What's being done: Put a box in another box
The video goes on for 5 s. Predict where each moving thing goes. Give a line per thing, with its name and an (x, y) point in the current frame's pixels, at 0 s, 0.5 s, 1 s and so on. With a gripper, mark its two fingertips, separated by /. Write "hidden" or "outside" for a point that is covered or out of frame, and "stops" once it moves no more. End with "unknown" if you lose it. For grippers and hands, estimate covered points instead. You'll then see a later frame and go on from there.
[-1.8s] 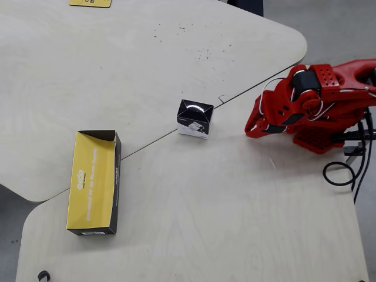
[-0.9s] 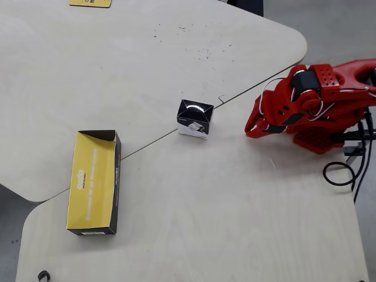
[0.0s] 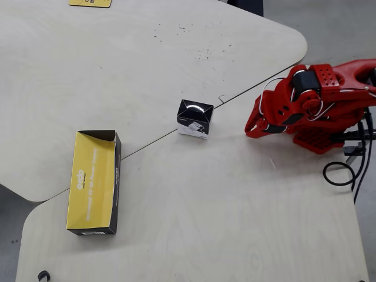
gripper: (247, 134)/(247, 134) (248, 137)/(248, 137) (248, 137)/(248, 137) (236, 127)/(234, 132) (225, 107)/(211, 106) (197, 111)/(169, 94) (207, 95)/(180, 102) (207, 100)/(196, 123) (198, 108)/(190, 132) (195, 98)/(186, 124) (197, 107)/(191, 127)

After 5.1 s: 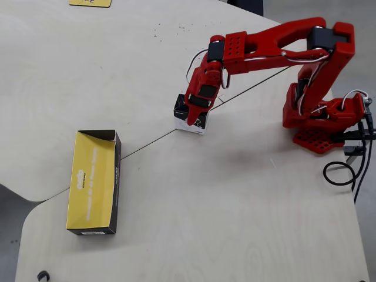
small black and white box: (192, 114) (173, 103) (143, 117) (105, 146) (93, 169) (99, 182) (98, 181) (97, 171) (98, 165) stops
gripper: (195, 107)/(190, 123) (184, 99)/(177, 111) (144, 101)/(135, 112) (110, 139)/(99, 149) (100, 169)/(87, 176) (108, 178)/(97, 188) (106, 177)/(96, 189) (105, 166)/(93, 179) (111, 163)/(90, 186) (141, 134)/(124, 166) (209, 114)/(204, 130)

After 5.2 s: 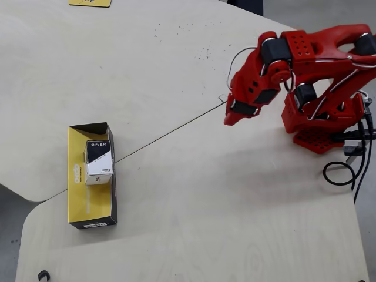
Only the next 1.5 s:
gripper: (225, 117)/(224, 122) (252, 125)/(252, 125) (247, 131)/(247, 131) (247, 131)/(247, 131)

